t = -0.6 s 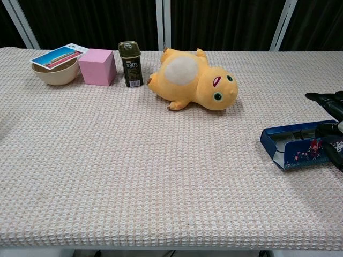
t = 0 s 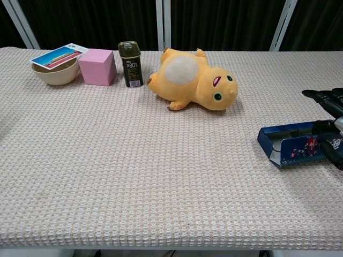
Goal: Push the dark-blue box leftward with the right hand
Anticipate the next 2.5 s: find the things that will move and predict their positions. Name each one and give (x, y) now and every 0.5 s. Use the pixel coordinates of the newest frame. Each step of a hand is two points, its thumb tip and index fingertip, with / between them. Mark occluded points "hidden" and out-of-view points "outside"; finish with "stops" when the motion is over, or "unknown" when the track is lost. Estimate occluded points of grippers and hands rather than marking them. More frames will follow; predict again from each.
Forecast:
dark-blue box: (299, 142) (293, 137) (289, 135) (286, 133) (285, 130) (283, 128)
right hand: (314, 129)/(302, 92) (303, 112)/(292, 75) (292, 107)/(280, 72) (285, 103)/(275, 69) (282, 101)/(274, 68) (280, 114)/(264, 71)

